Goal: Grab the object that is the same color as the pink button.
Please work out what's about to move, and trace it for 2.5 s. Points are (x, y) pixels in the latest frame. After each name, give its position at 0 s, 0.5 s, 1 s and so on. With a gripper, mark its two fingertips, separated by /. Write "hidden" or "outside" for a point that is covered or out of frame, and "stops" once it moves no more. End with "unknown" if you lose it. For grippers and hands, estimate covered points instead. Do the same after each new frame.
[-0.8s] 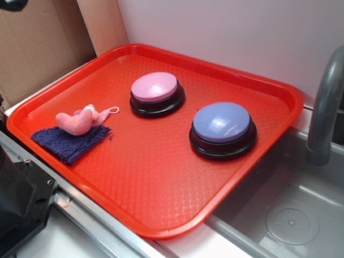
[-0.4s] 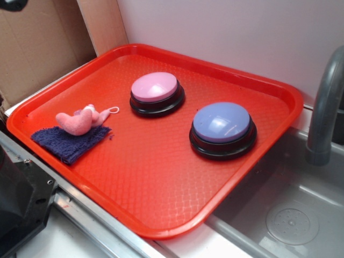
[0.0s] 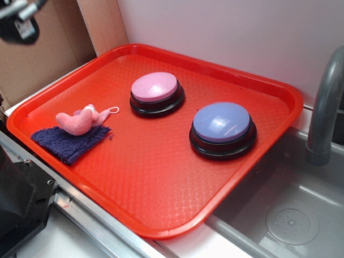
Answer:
pink plush toy: (82, 120) (82, 120) (80, 121) (76, 122) (74, 124) (71, 97)
robot's right gripper: outside/(30, 41) (28, 88)/(67, 92) (62, 109)/(99, 114) (71, 122)/(105, 127) (73, 125)/(93, 127) (75, 89)/(91, 92)

